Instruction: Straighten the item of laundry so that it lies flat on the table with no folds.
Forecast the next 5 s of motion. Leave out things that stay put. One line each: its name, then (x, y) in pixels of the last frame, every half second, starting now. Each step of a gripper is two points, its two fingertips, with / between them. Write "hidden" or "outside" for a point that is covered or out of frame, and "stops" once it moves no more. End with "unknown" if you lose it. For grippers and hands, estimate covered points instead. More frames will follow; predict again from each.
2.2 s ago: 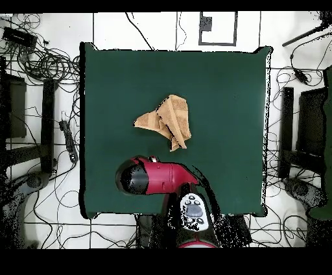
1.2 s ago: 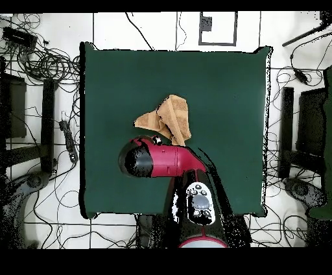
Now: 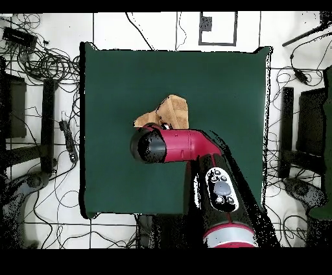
gripper: (152, 129)/(162, 127) (152, 131)/(162, 128) (154, 132)/(164, 129) (156, 131)/(166, 128) (158, 127)/(169, 123) (157, 121)/(168, 118) (167, 120)/(178, 116) (174, 119)/(185, 115) (175, 119)/(186, 115) (178, 121)/(188, 116) (176, 124)/(186, 120)

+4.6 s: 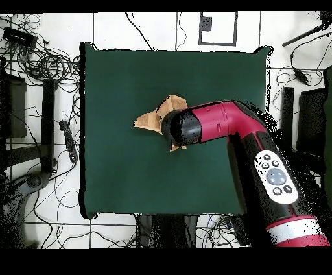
gripper: (178, 121)/(189, 117) (175, 125)/(185, 121) (172, 130)/(181, 126) (170, 130)/(179, 126) (169, 129)/(178, 125) (169, 128)/(174, 126) (171, 127)/(171, 127) (170, 128)/(170, 128) (167, 128)/(167, 128) (166, 125)/(166, 125) (162, 125)/(162, 125)

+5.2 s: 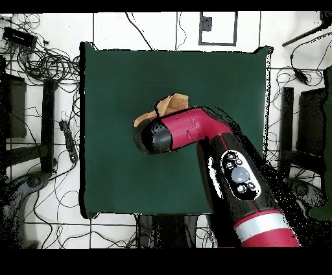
tan towel: (164, 120) (159, 121) (154, 123) (150, 124) (149, 124) (147, 125) stops
gripper: (161, 125)/(161, 125) (152, 128)/(152, 128) (138, 131)/(138, 131) (130, 131)/(130, 131) (128, 131)/(128, 131) (121, 133)/(121, 133) (113, 135)/(113, 135) (107, 131)/(107, 131) (109, 130)/(109, 130) (116, 128)/(116, 128) (130, 122)/(130, 122)

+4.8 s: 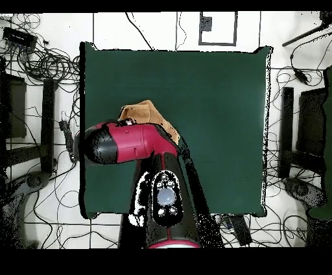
gripper: (125, 124)/(125, 124) (141, 120)/(141, 120) (144, 120)/(153, 119) (144, 121)/(155, 119) (144, 121)/(155, 119) (144, 120)/(154, 119) (143, 122)/(153, 121) (139, 126)/(149, 124) stops

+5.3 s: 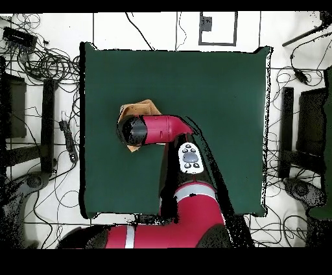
tan towel: (146, 125) (146, 124) (146, 122) (146, 121) (146, 121) (146, 121) (146, 121) (146, 120) (147, 115) (148, 108) (148, 106)
gripper: (138, 125)/(148, 124) (139, 124)/(149, 122) (140, 122)/(150, 121) (140, 121)/(150, 119) (145, 118)/(145, 118) (145, 117)/(145, 117) (145, 117)/(145, 117) (145, 117)/(145, 117) (148, 112)/(148, 112) (153, 101)/(153, 101) (153, 99)/(153, 99)

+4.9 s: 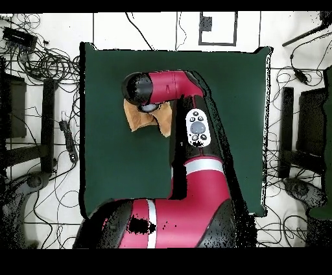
gripper: (153, 99)/(153, 99) (152, 99)/(152, 99) (146, 102)/(156, 100) (146, 103)/(156, 100) (145, 105)/(155, 102) (143, 110)/(153, 106) (142, 109)/(152, 106) (141, 110)/(151, 106) (139, 116)/(149, 112) (141, 119)/(151, 116) (145, 121)/(154, 118)

